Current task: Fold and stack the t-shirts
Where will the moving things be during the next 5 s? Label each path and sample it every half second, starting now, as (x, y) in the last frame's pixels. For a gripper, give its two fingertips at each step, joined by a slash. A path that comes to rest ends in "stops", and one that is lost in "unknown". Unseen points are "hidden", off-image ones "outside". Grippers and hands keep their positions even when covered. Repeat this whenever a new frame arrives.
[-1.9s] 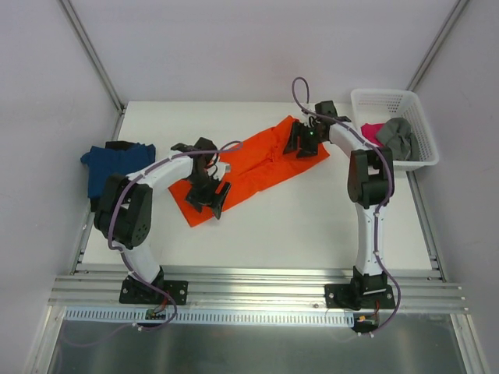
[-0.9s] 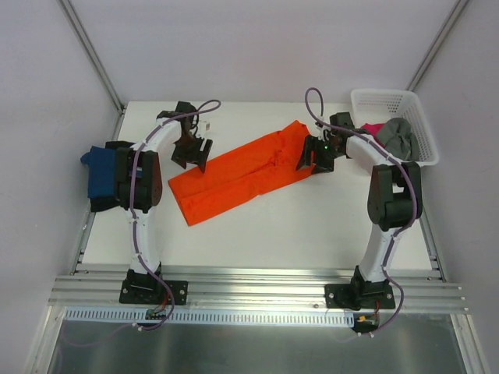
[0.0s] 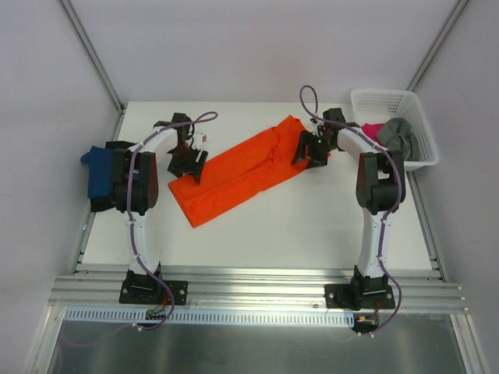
orange t-shirt: (249, 171) (251, 181) (263, 188) (265, 189) (263, 188) (262, 188) (262, 186) (263, 184) (265, 179) stops
robot's left gripper: (184, 180)/(199, 184) (202, 210)/(216, 217) (221, 227)/(233, 237) (239, 233)/(249, 246) (243, 235)/(253, 249) (228, 213)/(241, 234) (208, 182)/(226, 197) (197, 162)/(218, 175) (197, 160)/(218, 174) (186, 140)/(214, 149) (197, 214)/(215, 211)
robot's right gripper: (293, 163)/(307, 167) (297, 158)/(310, 162) (296, 150)/(310, 153) (281, 143)/(295, 146) (277, 131)/(291, 134) (287, 130)/(303, 133) (259, 148)/(274, 149) (256, 152)/(271, 154) (260, 149)/(276, 149) (292, 142)/(312, 138) (307, 224)/(324, 229)

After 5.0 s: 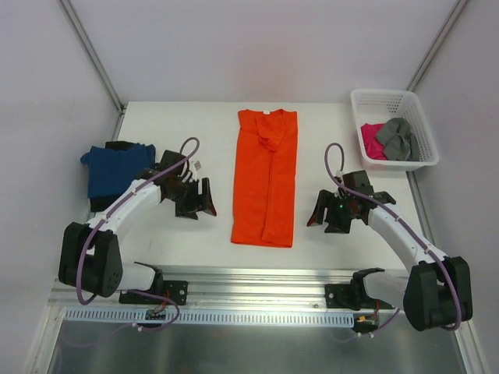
orange t-shirt: (265, 178) (265, 178) (265, 178) (265, 178) (265, 178) (265, 178) (266, 176) (267, 169) (267, 160) (268, 152) (269, 148)
robot's left gripper: (198, 217)/(215, 213) (211, 221)/(227, 214) (221, 227)/(233, 221) (226, 232)/(238, 226) (231, 235)/(242, 231) (237, 235)/(239, 234) (238, 232)/(239, 232) (240, 218)/(241, 218) (242, 196)/(243, 196) (243, 170)/(243, 170) (245, 155)/(245, 155)
robot's right gripper: (308, 224)/(324, 230) (302, 231)/(316, 243) (288, 225)/(301, 237) (284, 228)/(296, 238) (283, 233)/(293, 241) (288, 239)/(289, 240) (291, 233)/(291, 233) (294, 219)/(294, 219) (299, 193)/(299, 193) (300, 174)/(300, 174) (297, 150)/(297, 150)

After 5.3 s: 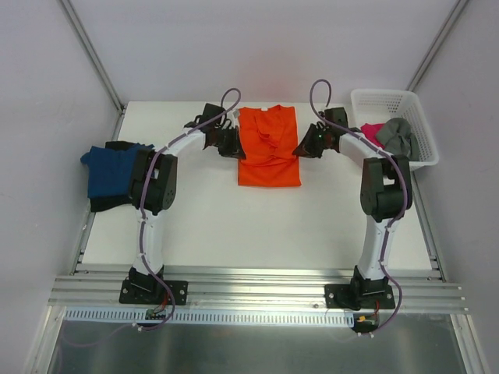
orange t-shirt: (269, 146) (269, 146) (269, 146) (268, 143) (268, 142) (268, 141) (268, 141) (268, 141) (265, 146) (264, 151) (261, 155)
robot's left gripper: (245, 157)/(246, 157) (229, 155)/(250, 153) (224, 134)/(247, 134) (218, 153)/(240, 152) (214, 160)/(236, 160) (216, 161)/(238, 160) (227, 179)/(246, 175) (236, 175)/(250, 171) (245, 180)/(251, 177) (244, 190)/(245, 189) (241, 187)/(241, 187)
robot's right gripper: (294, 153)/(295, 154) (290, 143)/(301, 151) (268, 158)/(279, 164) (265, 160)/(276, 166) (263, 130)/(274, 135) (280, 136)/(291, 142) (295, 155)/(305, 162) (294, 169)/(301, 176) (294, 173)/(298, 177) (296, 185)/(296, 185) (292, 188)/(292, 188)

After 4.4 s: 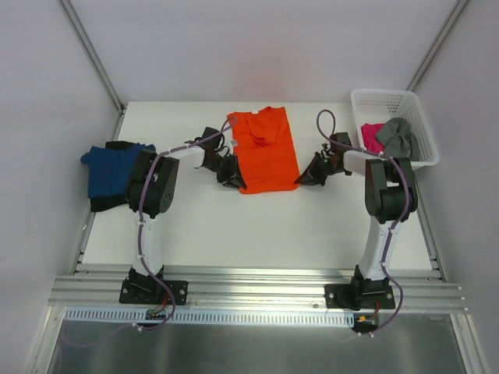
orange t-shirt: (264, 150) (261, 154) (258, 158) (256, 161) (253, 157) (250, 154) (250, 154) (253, 150) stops
robot's left gripper: (245, 188)/(247, 187) (242, 188)/(242, 188) (235, 182)/(236, 182) (229, 156)/(230, 156) (233, 146)/(234, 146) (219, 139)/(240, 136) (214, 139)/(235, 136) (223, 156)/(244, 155) (222, 141)/(244, 144) (212, 149)/(233, 145) (221, 138)/(239, 133)
robot's right gripper: (296, 183)/(296, 183) (294, 187)/(294, 187) (291, 178)/(291, 178) (285, 146)/(285, 146) (281, 142)/(281, 142) (279, 127)/(290, 136) (256, 128)/(268, 137) (257, 128)/(267, 137) (260, 117)/(270, 126) (267, 121)/(276, 131) (265, 126)/(274, 135)

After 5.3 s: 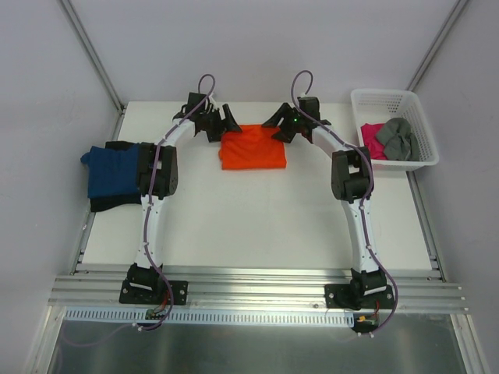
orange t-shirt: (253, 147) (254, 149) (240, 151) (194, 151) (164, 161) (136, 160) (129, 158) (120, 156) (119, 161) (115, 163) (113, 164)
robot's left gripper: (228, 140)/(242, 132) (237, 143)/(241, 140) (232, 146)/(234, 146) (180, 128)/(182, 128) (158, 144)/(160, 144) (128, 144)/(130, 143) (113, 142)/(115, 142) (102, 141)/(104, 141) (94, 154)/(96, 153) (88, 156)/(90, 156) (81, 160)/(109, 153)
robot's right gripper: (263, 126)/(272, 136) (262, 127)/(271, 137) (270, 127)/(280, 137) (305, 121)/(317, 131) (299, 132)/(312, 141) (296, 132)/(309, 140) (296, 132)/(309, 140) (295, 132)/(308, 142) (295, 132)/(308, 141) (295, 135)/(307, 144) (295, 138)/(307, 147)

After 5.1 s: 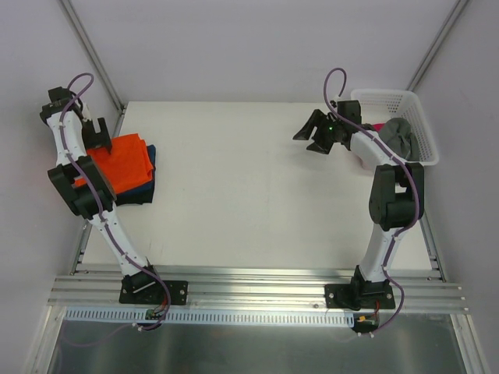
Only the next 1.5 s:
robot's left gripper: (81, 160)/(108, 153) (88, 129)/(118, 126) (133, 130)/(161, 129) (166, 97)/(195, 99)
robot's right gripper: (294, 138)/(307, 147) (295, 136)/(308, 145) (298, 137)/(314, 143) (326, 98)/(355, 95)

